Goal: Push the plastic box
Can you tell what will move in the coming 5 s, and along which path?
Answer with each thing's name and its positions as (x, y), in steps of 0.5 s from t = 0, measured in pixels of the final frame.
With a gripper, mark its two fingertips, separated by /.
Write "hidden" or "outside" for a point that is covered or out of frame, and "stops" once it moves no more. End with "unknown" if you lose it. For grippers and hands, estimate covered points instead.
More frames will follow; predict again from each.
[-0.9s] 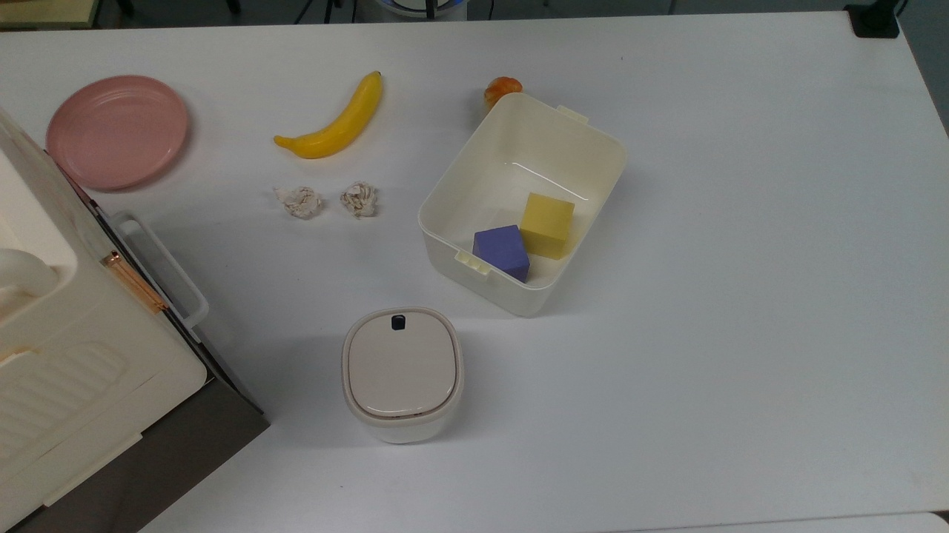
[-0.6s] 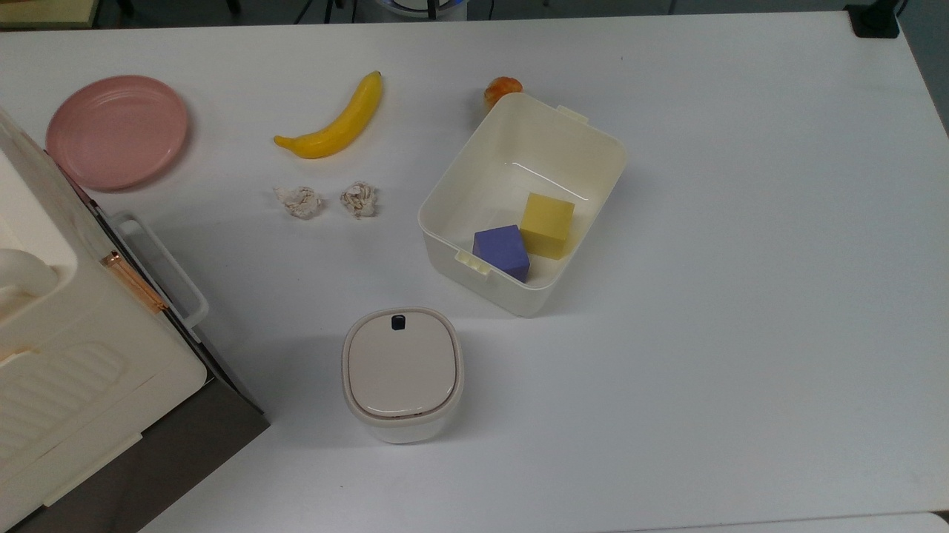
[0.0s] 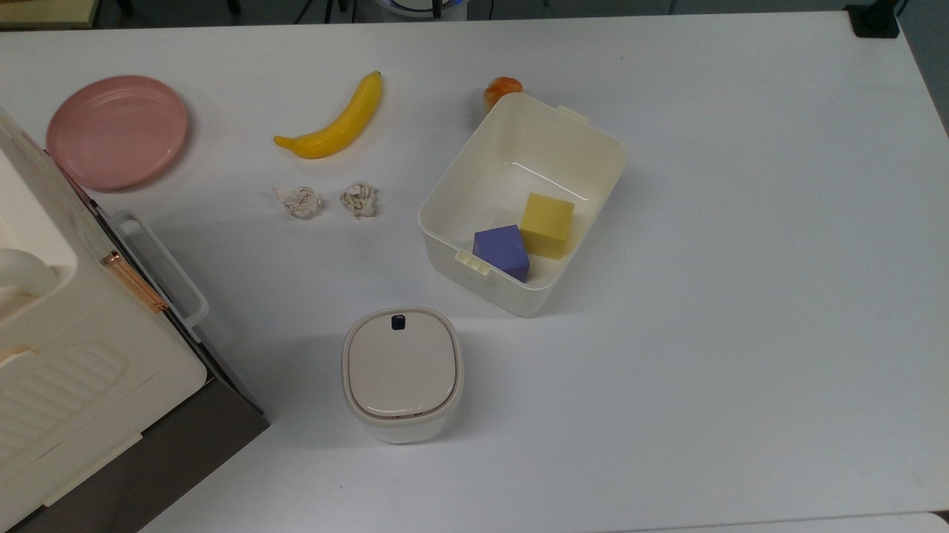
translucent plastic box: (522, 204) (522, 204) (522, 204) (522, 204) (522, 204) (522, 204) (522, 204) (549, 217) (576, 229) (592, 237) (601, 240)
yellow cube: (547, 225) (547, 225) (547, 225) (547, 225) (547, 225) (547, 225) (547, 225) (572, 235) (597, 248) (613, 258) (620, 261)
blue block: (501, 255) (501, 255) (501, 255) (501, 255) (501, 255) (501, 255) (501, 255) (527, 265) (551, 277) (565, 286) (570, 289)
gripper: (351, 6)/(434, 11) (385, 56)/(449, 24) (377, 92)/(422, 45) (403, 135)/(440, 85) (405, 154)/(440, 105) (407, 178)/(440, 130) (417, 184)/(449, 135) (449, 206)/(480, 161) (474, 221)/(505, 178) (492, 223)/(525, 181) (499, 221)/(534, 181)

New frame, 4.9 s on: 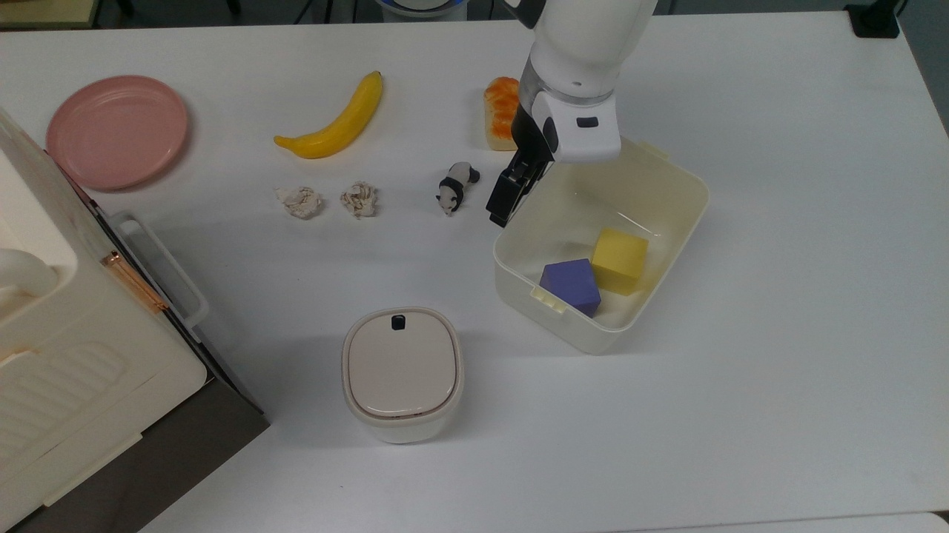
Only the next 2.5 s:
gripper: (499, 221)/(532, 181) (434, 164)/(483, 131) (356, 35)/(431, 16) (342, 22)/(425, 28) (327, 18)/(407, 29) (334, 31)/(411, 41)

